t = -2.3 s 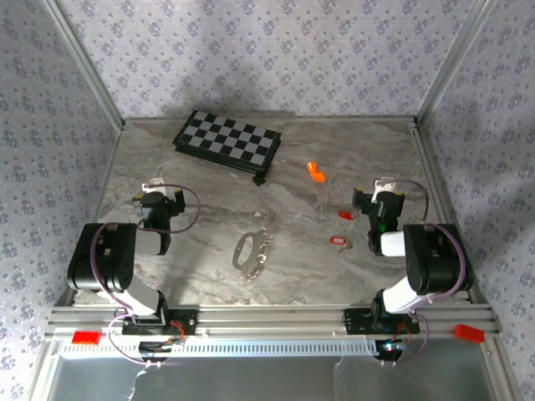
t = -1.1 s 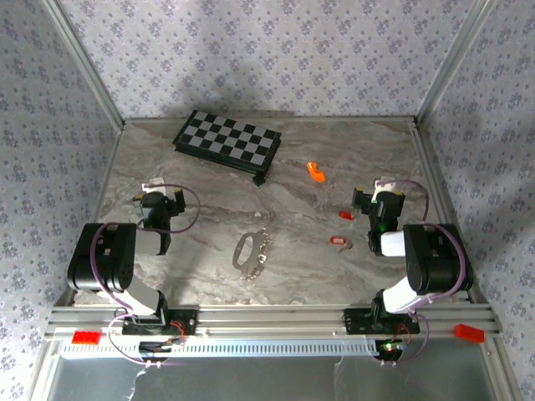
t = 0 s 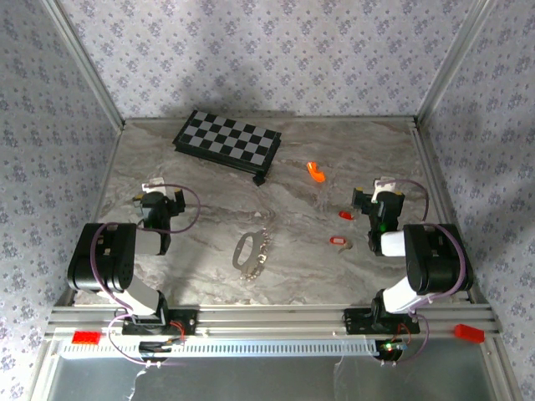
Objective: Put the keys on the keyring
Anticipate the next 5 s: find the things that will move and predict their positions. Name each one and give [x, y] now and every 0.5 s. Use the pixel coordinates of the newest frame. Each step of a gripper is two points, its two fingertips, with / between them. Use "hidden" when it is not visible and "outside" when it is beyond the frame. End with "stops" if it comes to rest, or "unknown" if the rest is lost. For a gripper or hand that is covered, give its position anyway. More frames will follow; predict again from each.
robot's left gripper: [144, 196]/[173, 191] [144, 196]/[173, 191] [144, 196]/[173, 191] [144, 196]/[173, 190] [141, 188]/[171, 182] [171, 197]/[200, 191] [207, 222]/[232, 223] [221, 246]/[245, 249] [221, 261]/[244, 264] [223, 272]/[237, 274] [231, 275]/[242, 276]
robot's right gripper: [362, 189]/[391, 193] [361, 190]/[390, 193] [361, 190]/[390, 193] [361, 190]/[390, 193] [355, 182]/[386, 183] [337, 187]/[368, 187] [313, 209]/[343, 204] [303, 236]/[331, 227] [295, 246]/[322, 235] [287, 252]/[314, 241] [287, 253]/[313, 242]

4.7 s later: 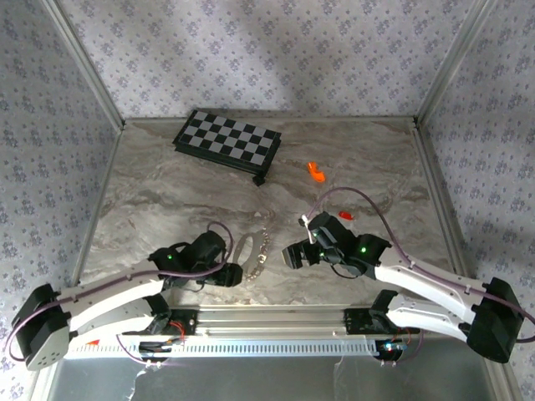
metal keyring plate with small rings: [252, 255] [252, 255] [252, 255] [252, 255] [252, 255] [252, 255] [252, 255] [249, 250] [246, 241] [258, 247] [270, 252]
robot's left gripper: [227, 274]/[239, 275] [232, 274]/[242, 276] [234, 275]/[243, 276] [239, 272]/[246, 273] [240, 273]/[245, 274] [241, 273]/[246, 274] [244, 274]/[245, 274] [246, 267]/[246, 267] [243, 245]/[243, 245] [252, 234]/[252, 234] [269, 223]/[269, 223]
robot's right gripper: [287, 252]/[313, 241] [287, 254]/[314, 243] [288, 253]/[314, 242] [290, 252]/[316, 241] [291, 251]/[317, 240] [293, 247]/[319, 237] [297, 245]/[324, 235] [305, 241]/[332, 231] [298, 232]/[316, 215] [296, 238]/[304, 220] [294, 235]/[297, 227]

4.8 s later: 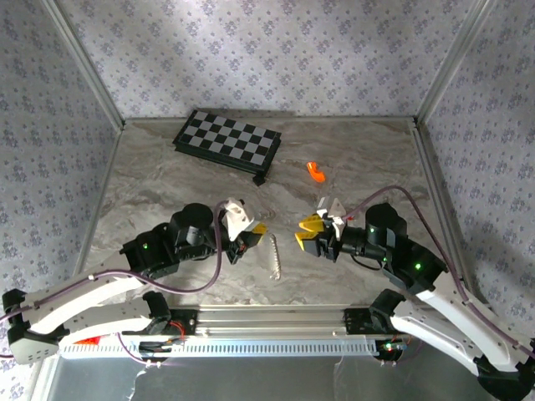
metal keyring plate with small rings: [272, 254] [267, 249] [272, 242] [276, 249] [273, 264] [278, 258] [276, 257] [274, 256] [274, 253] [278, 256] [277, 258]
robot's left gripper: [264, 228]/[264, 228] [273, 221]/[273, 221] [273, 232]/[273, 232] [270, 236]/[270, 236] [270, 239]/[270, 239] [270, 240]/[270, 240] [270, 239]/[270, 240] [261, 231]/[263, 246] [265, 236]/[267, 249] [271, 234]/[273, 244] [272, 237]/[272, 242]
robot's right gripper: [296, 235]/[300, 225] [287, 241]/[289, 235] [281, 251]/[281, 248] [280, 251]/[282, 239] [274, 247]/[276, 234] [274, 245]/[274, 241] [274, 242]/[274, 241] [277, 231]/[277, 231] [279, 240]/[279, 240] [277, 244]/[277, 243] [276, 243]/[276, 243]

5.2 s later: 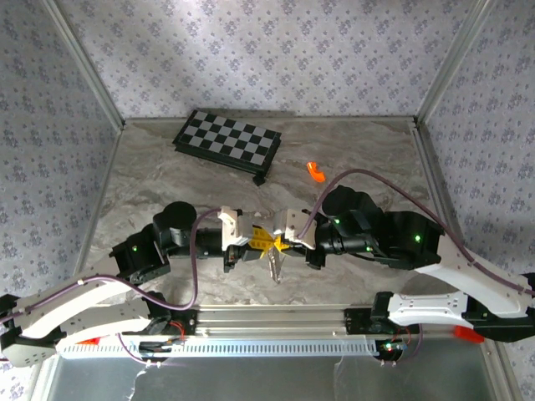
robot's right gripper: [276, 243]/[276, 243] [277, 244]/[277, 244] [279, 256]/[281, 237] [278, 257]/[280, 239] [277, 252]/[280, 237] [276, 247]/[278, 239] [279, 244]/[279, 243] [278, 245]/[278, 244] [277, 244]/[277, 243] [278, 259]/[281, 238] [300, 232]/[317, 211]

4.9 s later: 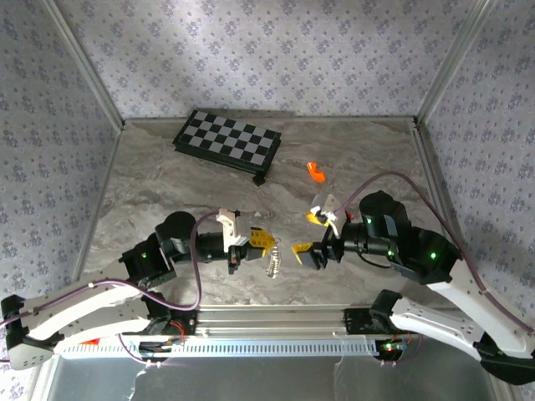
metal keyring plate with small rings: [274, 257] [273, 256] [271, 255] [270, 254] [264, 255] [260, 252] [262, 249] [260, 250] [261, 251] stops
key with red tag: hidden hidden hidden [340, 243] [339, 245] [336, 248] [321, 256] [317, 258] stops
robot's left gripper: [274, 240]/[274, 240] [270, 243]/[270, 243] [269, 247]/[269, 247] [268, 241]/[268, 241] [263, 239]/[263, 240] [258, 238]/[258, 238] [256, 237]/[257, 237] [256, 238]/[257, 238] [256, 242]/[256, 242] stops
robot's right gripper: [293, 247]/[306, 219] [325, 222]/[347, 224] [333, 237]/[356, 244] [332, 236]/[352, 242] [324, 238]/[343, 243] [319, 241]/[339, 245] [300, 249]/[319, 252] [297, 246]/[317, 246] [307, 252]/[322, 245] [309, 259]/[319, 253] [308, 259]/[315, 253]

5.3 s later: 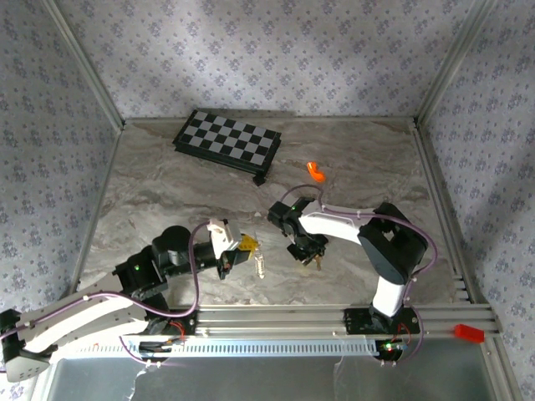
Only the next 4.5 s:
metal keyring plate with small rings: [259, 256] [260, 255] [261, 255] [262, 255] [258, 256] [253, 258] [253, 261] [254, 260] [254, 260] [250, 263]
key with red tag: [316, 258] [316, 258] [316, 258] [316, 257] [307, 252] [287, 248] [273, 249] [266, 251] [259, 253] [256, 255]
robot's left gripper: [256, 243]/[256, 243] [256, 243]/[257, 243] [258, 244]/[258, 244] [259, 243]/[259, 244] [257, 243]/[257, 243] [249, 245]/[249, 245] [243, 253]/[243, 253] [246, 253]/[246, 253] stops
robot's right gripper: [309, 261]/[316, 255] [312, 261]/[316, 257] [314, 258]/[316, 257] [316, 255]/[317, 255] [309, 249]/[309, 249] [288, 239]/[288, 239] [273, 246]/[273, 246] [264, 253]/[264, 252] stops

